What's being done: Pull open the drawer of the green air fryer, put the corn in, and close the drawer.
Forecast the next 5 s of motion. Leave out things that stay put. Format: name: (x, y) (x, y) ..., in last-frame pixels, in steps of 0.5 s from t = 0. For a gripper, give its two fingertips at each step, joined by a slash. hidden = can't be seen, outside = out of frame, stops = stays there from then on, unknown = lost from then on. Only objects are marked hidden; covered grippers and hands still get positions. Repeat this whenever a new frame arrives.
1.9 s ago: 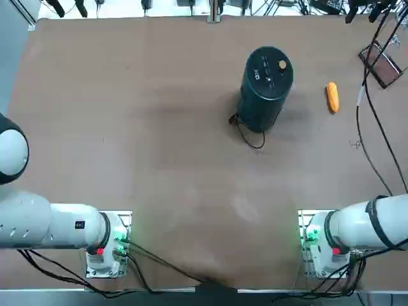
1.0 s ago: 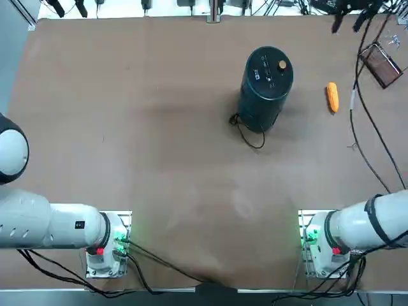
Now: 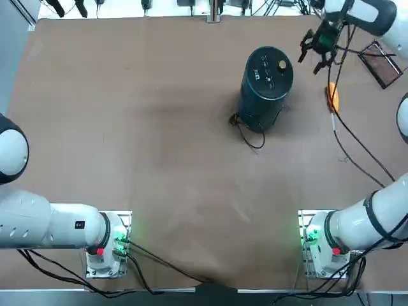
green air fryer drawer: (268, 102) (268, 102) (268, 102) (268, 102) (268, 102) (268, 102) (268, 102) (271, 100) (277, 97) (284, 94) (285, 93)
right gripper: (300, 62)/(315, 73) (295, 63)/(306, 78) (292, 65)/(300, 83) (291, 69)/(297, 88) (288, 72)/(294, 92) (283, 75)/(289, 92) (284, 80)/(288, 89) (288, 80)/(291, 85) (295, 77)/(298, 82) (302, 75)/(305, 80) (303, 73)/(306, 79)

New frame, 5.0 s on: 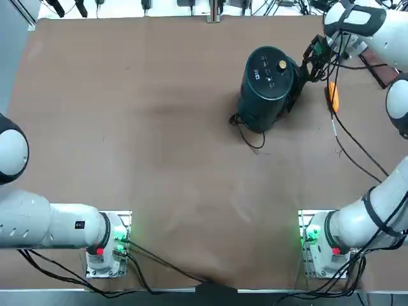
yellow corn cob: (333, 97) (333, 97) (333, 97) (333, 97) (333, 97) (333, 97) (333, 97) (333, 92) (327, 78) (311, 70) (298, 72)
right gripper: (303, 73)/(306, 79) (303, 74)/(306, 80) (301, 68)/(309, 86) (316, 68)/(328, 82) (327, 76)/(343, 85) (327, 85)/(342, 91) (326, 91)/(340, 95) (326, 89)/(339, 91) (321, 74)/(333, 76) (306, 65)/(317, 68) (292, 66)/(303, 70)

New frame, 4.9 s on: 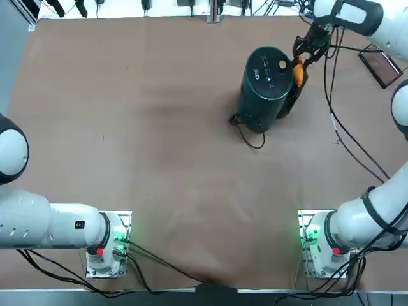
right gripper: (293, 66)/(303, 70) (289, 65)/(302, 71) (293, 63)/(308, 70) (305, 62)/(320, 72) (309, 67)/(321, 80) (304, 69)/(314, 84) (303, 69)/(311, 85) (302, 69)/(309, 86) (303, 72)/(307, 81) (302, 74)/(305, 81) (300, 76)/(303, 82)

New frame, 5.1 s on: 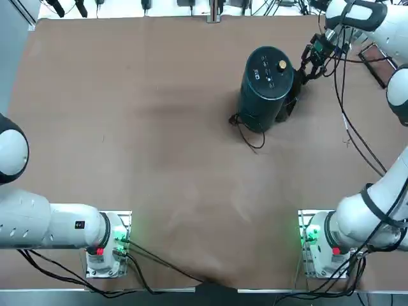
green air fryer drawer: (282, 96) (279, 97) (277, 98) (277, 98) (275, 99) (273, 100) (271, 101) stops
right gripper: (300, 76)/(302, 82) (296, 76)/(299, 83) (295, 77)/(297, 84) (294, 77)/(296, 84) (293, 78)/(296, 85) (290, 79)/(293, 88) (289, 76)/(292, 90) (287, 74)/(292, 91) (286, 70)/(293, 90) (294, 63)/(302, 83) (306, 51)/(321, 65)

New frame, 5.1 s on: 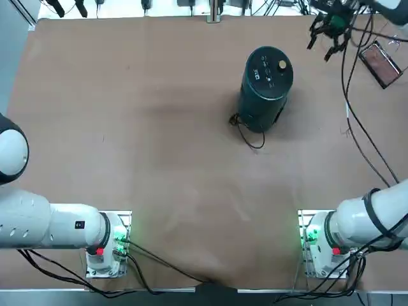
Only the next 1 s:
right gripper: (309, 48)/(326, 61) (331, 32)/(352, 35) (345, 18)/(367, 17)

